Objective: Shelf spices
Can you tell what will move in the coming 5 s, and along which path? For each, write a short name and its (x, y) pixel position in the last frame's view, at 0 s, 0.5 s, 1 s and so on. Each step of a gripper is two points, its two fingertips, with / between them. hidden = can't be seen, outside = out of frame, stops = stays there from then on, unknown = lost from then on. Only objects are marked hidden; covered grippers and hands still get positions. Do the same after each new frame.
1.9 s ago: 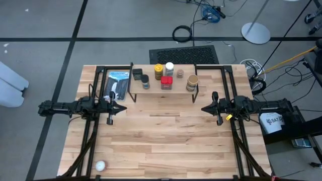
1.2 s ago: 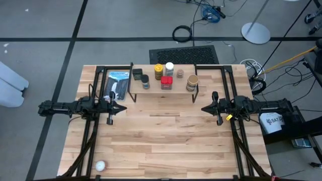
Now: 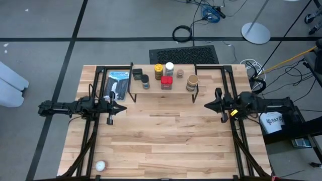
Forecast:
robot's left gripper: (127, 109)/(127, 109) (127, 109)/(127, 109) (127, 108)/(127, 109) (127, 107)/(127, 108) (124, 104)/(123, 105) (108, 87)/(108, 88) (119, 86)/(119, 87) (136, 97)/(136, 98) (133, 85)/(133, 86) (126, 87)/(126, 87) (137, 95)/(137, 96)
robot's right gripper: (204, 105)/(204, 105) (210, 89)/(210, 89) (207, 79)/(207, 79) (202, 81)/(202, 81) (202, 81)/(202, 81) (202, 81)/(202, 81) (202, 83)/(202, 83) (196, 97)/(196, 97) (200, 86)/(200, 86) (203, 77)/(204, 74) (196, 84)/(198, 77)

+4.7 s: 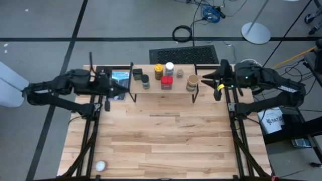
tan-lidded spice jar: (192, 83) (192, 83) (192, 83) (192, 83) (192, 83) (192, 84) (192, 84) (193, 89) (194, 100) (195, 108) (196, 115)
robot's left gripper: (131, 90)/(131, 91) (143, 93)/(142, 93) (143, 91)/(143, 92) (143, 90)/(143, 96) (143, 91)/(143, 97) (142, 91)/(143, 97) (142, 91)/(143, 97) (142, 91)/(143, 97) (142, 91)/(142, 97) (142, 94)/(142, 100) (142, 96)/(142, 102)
robot's right gripper: (201, 81)/(202, 77) (192, 85)/(196, 72) (191, 84)/(195, 71) (190, 86)/(193, 73) (188, 86)/(191, 74) (190, 87)/(192, 76) (190, 86)/(192, 77) (190, 90)/(192, 81) (193, 103)/(194, 93) (194, 117)/(194, 107) (192, 129)/(193, 119)

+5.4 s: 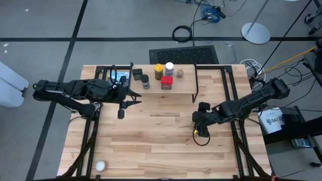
robot's left gripper: (142, 96)/(142, 102) (142, 96)/(142, 102) (142, 96)/(142, 102) (144, 97)/(144, 103) (145, 92)/(146, 98) (157, 80)/(158, 90) (155, 81)/(157, 92) (153, 86)/(154, 97) (152, 87)/(153, 98) stops
robot's right gripper: (194, 127)/(195, 117) (195, 125)/(197, 115) (197, 124)/(199, 114) (198, 124)/(200, 113) (196, 115)/(199, 104) (187, 101)/(192, 89) (175, 90)/(178, 78) (169, 88)/(171, 76) (166, 87)/(168, 75) (167, 86)/(168, 78) (167, 87)/(167, 80)

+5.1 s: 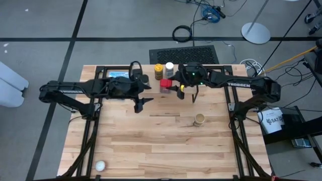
red-lidded spice container: (166, 86) (165, 95) (164, 99) (164, 100) (164, 101) (161, 104) (151, 114) (138, 125) (130, 126) (129, 124) (128, 123)
robot's left gripper: (152, 89)/(153, 99) (156, 87)/(159, 103) (162, 94)/(164, 108) (163, 95)/(164, 107) (163, 97)/(164, 105) (161, 99)/(161, 107) (149, 112)/(149, 120) (134, 122)/(135, 130) (129, 120)/(132, 128) (127, 120)/(129, 128) (126, 120)/(128, 127)
robot's right gripper: (167, 87)/(167, 80) (167, 97)/(166, 90) (166, 102)/(165, 94) (166, 102)/(165, 94) (166, 102)/(165, 94) (168, 104)/(166, 92) (180, 102)/(178, 89) (181, 107)/(179, 94) (182, 114)/(178, 100) stops

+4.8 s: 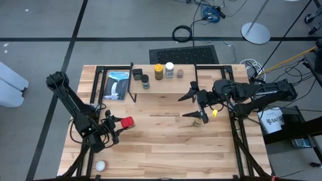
red-lidded spice container: (128, 123) (129, 122) (132, 120) (136, 120) stops
robot's left gripper: (126, 120)/(128, 127) (127, 119)/(129, 126) (131, 117)/(133, 124) (135, 117)/(137, 124) (135, 117)/(137, 124) (136, 117)/(138, 124) (136, 116)/(138, 125) (137, 116)/(140, 125) (135, 110)/(139, 120) stops
robot's right gripper: (182, 115)/(178, 101) (180, 116)/(176, 102) (178, 116)/(174, 103) (178, 116)/(174, 102) (178, 116)/(174, 102) (178, 116)/(174, 102) (177, 113)/(174, 99) (176, 90)/(179, 78) (180, 77)/(182, 67) (175, 77)/(177, 68) (176, 78)/(179, 71)

